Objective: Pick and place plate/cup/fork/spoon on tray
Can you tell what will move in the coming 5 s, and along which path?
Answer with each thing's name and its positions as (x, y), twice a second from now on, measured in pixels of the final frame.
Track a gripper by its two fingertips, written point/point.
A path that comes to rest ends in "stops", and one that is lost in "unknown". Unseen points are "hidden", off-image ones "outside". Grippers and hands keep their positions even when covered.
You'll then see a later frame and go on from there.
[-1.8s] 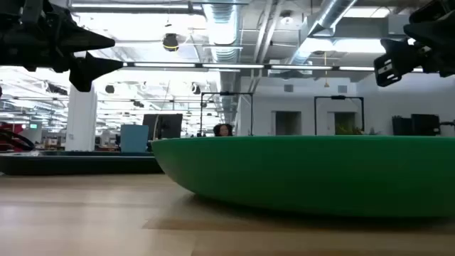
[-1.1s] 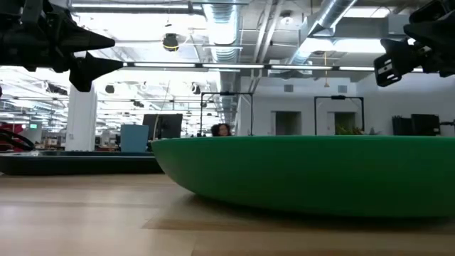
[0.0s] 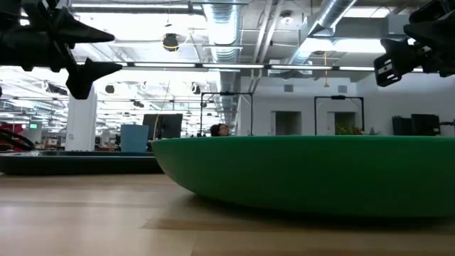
blue cup: (134, 141) (134, 141) (134, 141) (134, 141) (134, 141) (134, 141) (135, 140) (140, 135) (154, 126) (184, 130) (203, 140)
robot's left gripper: (122, 68)/(115, 43) (121, 80)/(124, 54) (121, 72)/(121, 46) (130, 33)/(142, 11) (115, 80)/(136, 79) (119, 119)/(137, 120) (124, 127)/(131, 128) (127, 128)/(127, 128) (148, 108)/(148, 108) (188, 109)/(188, 109) (192, 123)/(192, 123)
robot's right gripper: (403, 34)/(380, 48) (386, 15)/(369, 36) (375, 13)/(365, 35) (362, 25)/(355, 45) (354, 41)/(350, 60) (354, 42)/(350, 60) (354, 42)/(350, 61) (354, 45)/(350, 64) stops

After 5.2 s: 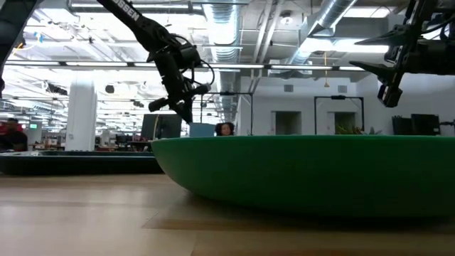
robot's left gripper: (191, 124)/(191, 124) (192, 130)/(192, 130) (195, 122)/(195, 122) (193, 123)/(193, 123) (193, 125)/(193, 125) (191, 125)/(195, 124) (192, 116)/(207, 111) (207, 79)/(220, 70) (223, 73)/(237, 54) (211, 114)/(229, 97) (217, 110)/(238, 94)
robot's right gripper: (354, 47)/(350, 65) (354, 47)/(350, 66) (354, 47)/(350, 66) (354, 48)/(350, 67) (354, 48)/(350, 66) (354, 48)/(350, 67) (354, 48)/(350, 66) (353, 52)/(350, 71) (354, 58)/(351, 77) (354, 61)/(351, 80) (354, 63)/(351, 81)

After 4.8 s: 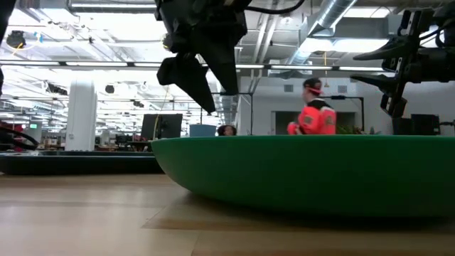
green plate: (326, 176) (326, 176) (326, 176) (326, 176) (326, 176) (326, 176) (326, 175) (328, 150) (296, 99) (241, 88) (229, 113)
robot's left gripper: (211, 111)/(231, 95) (214, 126)/(235, 114) (197, 107)/(216, 91) (179, 25)/(195, 2) (165, 20)/outside (190, 115)/(219, 91) (190, 164)/(221, 149) (197, 162)/(198, 161) (211, 112)/(212, 112) (169, 105)/(169, 105) (163, 130)/(163, 130)
robot's right gripper: (354, 62)/(351, 81) (354, 66)/(352, 84) (361, 68)/(361, 83) (363, 130)/(365, 139) (347, 125)/(348, 134) (357, 103)/(359, 112) (355, 95)/(357, 105) (355, 96)/(357, 105) (370, 102)/(373, 110) (377, 85)/(380, 94) (377, 88)/(380, 96)

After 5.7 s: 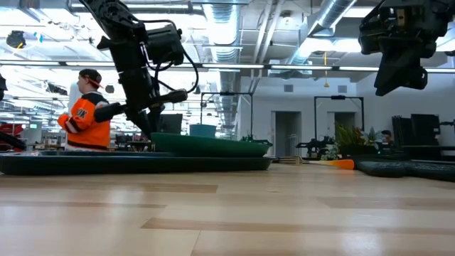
fork with orange handle: (316, 163) (316, 163) (316, 163) (316, 163) (316, 163) (316, 163) (314, 147) (287, 72) (262, 28) (250, 26) (222, 33)
robot's left gripper: (156, 142)/(156, 142) (153, 142)/(161, 140) (146, 144)/(167, 140) (148, 138)/(173, 130) (152, 120)/(175, 109) (152, 119)/(175, 109) (153, 119)/(176, 109) (211, 68)/(224, 45) (223, 36)/(231, 10) (224, 34)/(228, 22) (223, 30)/(223, 30)
robot's right gripper: (376, 88)/(379, 96) (373, 90)/(376, 98) (325, 111)/(333, 117) (329, 163)/(337, 163) (314, 141)/(321, 142) (320, 165)/(327, 164) (326, 157)/(326, 157) (281, 60)/(281, 61) (255, 20)/(255, 20) (245, 23)/(245, 23) (248, 16)/(248, 26)

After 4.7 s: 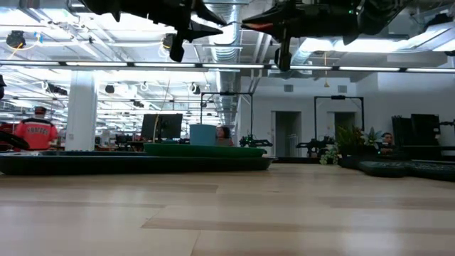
fork with orange handle: (245, 25) (206, 38) (161, 75) (125, 120) (105, 140) (92, 153) (97, 157) (98, 158) (98, 158) (99, 154) (104, 155)
robot's left gripper: (224, 32)/(226, 27) (213, 37)/(213, 37) (160, 71)/(160, 71) (117, 115)/(117, 115) (101, 132)/(101, 132) (98, 149)/(98, 149) (98, 153)/(98, 153) (94, 155)/(103, 152) (90, 156)/(100, 152) (98, 151)/(98, 151) (104, 161)/(104, 161)
robot's right gripper: (245, 22)/(245, 23) (258, 8)/(256, 25) outside/(286, 16) (290, 5)/(289, 22) (288, 8)/(287, 24) (289, 10)/(288, 25) (289, 10)/(288, 25) (289, 10)/(288, 25) (289, 12)/(288, 28) stops

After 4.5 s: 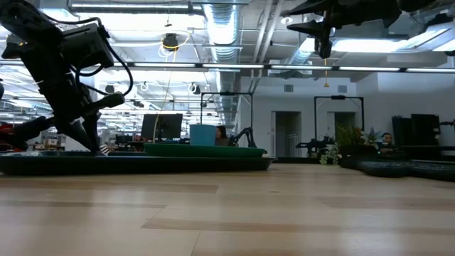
robot's left gripper: (98, 151)/(98, 151) (104, 161)/(104, 161) (101, 161)/(110, 156) (108, 132)/(123, 124) outside/(16, 88) outside outside outside outside outside outside
robot's right gripper: (289, 14)/(289, 29) (290, 15)/(289, 30) (290, 15)/(289, 30) (290, 15)/(289, 30) (290, 17)/(290, 32) (290, 18)/(290, 33) (291, 21)/(291, 36) (292, 23)/(292, 38) (292, 23)/(292, 37) (292, 23)/(292, 37) (293, 16)/(291, 31)

